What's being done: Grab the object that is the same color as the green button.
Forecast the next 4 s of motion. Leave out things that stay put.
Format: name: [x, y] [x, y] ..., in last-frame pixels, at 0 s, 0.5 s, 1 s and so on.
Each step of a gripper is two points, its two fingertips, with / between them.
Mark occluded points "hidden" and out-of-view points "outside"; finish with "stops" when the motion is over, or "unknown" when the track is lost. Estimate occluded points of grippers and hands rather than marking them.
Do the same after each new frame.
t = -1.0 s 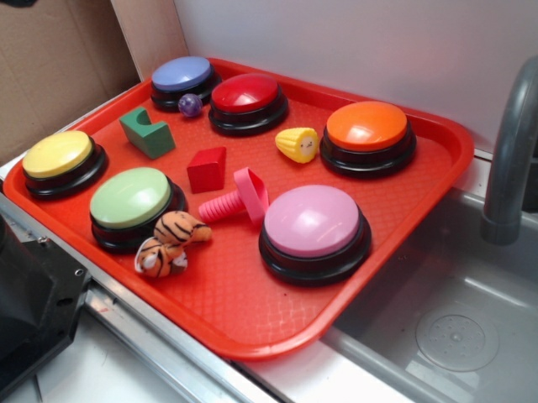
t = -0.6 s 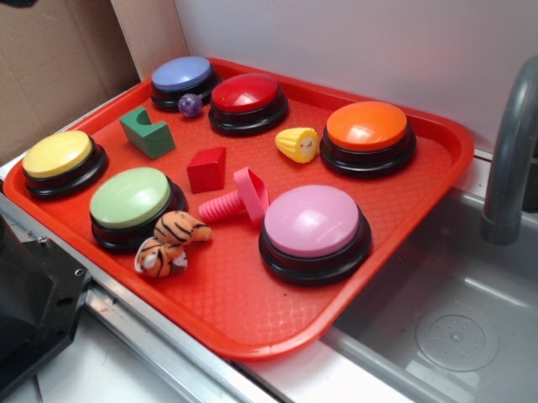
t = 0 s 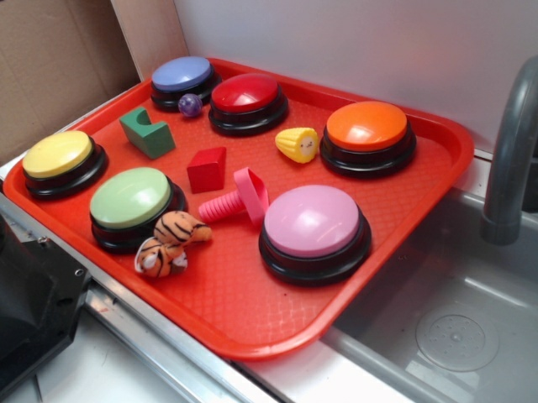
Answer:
green arch block: [147, 133] [147, 133] [147, 133] [147, 133] [147, 134] [147, 134] [140, 105] [130, 69] [124, 48]
robot's right gripper: [9, 4]/outside [44, 42]/[104, 26] [86, 77]/[140, 61] [105, 104]/[155, 91] [117, 127]/[165, 116] [123, 140]/[169, 130] [129, 138]/[160, 131] [105, 98]/[138, 88] [123, 53]/[158, 45]

